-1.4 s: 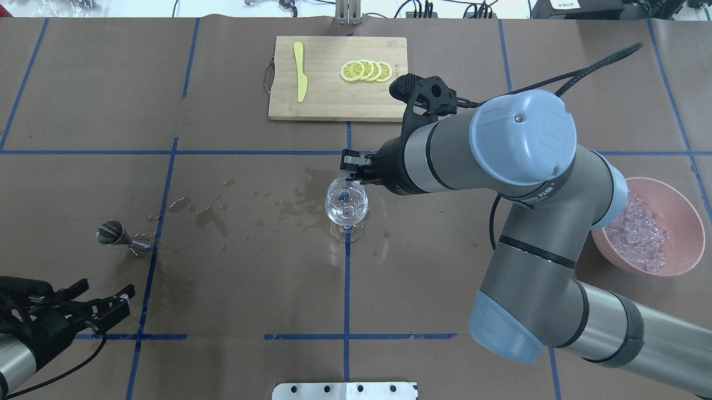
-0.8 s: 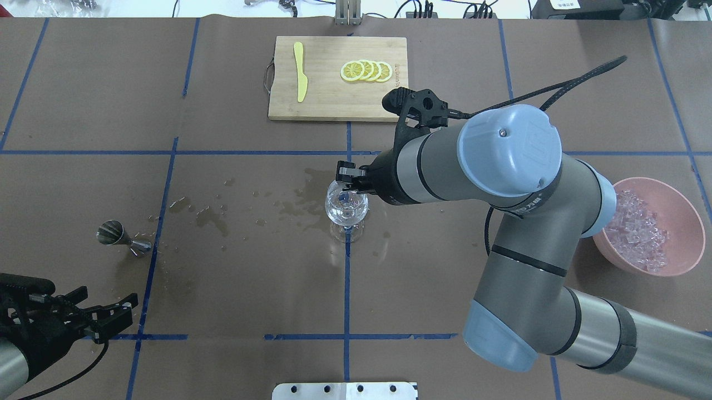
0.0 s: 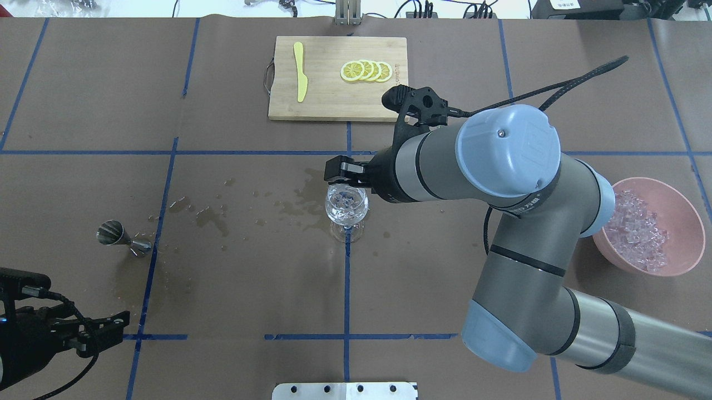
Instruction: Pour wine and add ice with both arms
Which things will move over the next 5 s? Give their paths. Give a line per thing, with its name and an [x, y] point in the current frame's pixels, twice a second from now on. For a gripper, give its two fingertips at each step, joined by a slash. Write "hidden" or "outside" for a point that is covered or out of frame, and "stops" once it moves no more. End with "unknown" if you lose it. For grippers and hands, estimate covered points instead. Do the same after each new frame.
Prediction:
robot's left gripper: [76, 307]/[127, 316] [53, 274]/[105, 290] [5, 217]/[56, 243] outside/[16, 184] outside outside outside outside outside outside outside
robot's right gripper: [333, 179]/[369, 187] [326, 168]/[374, 179] [342, 146]/[391, 160] [395, 116]/[447, 128] [499, 82]/[553, 85] [610, 94]/[663, 84] outside outside outside outside outside

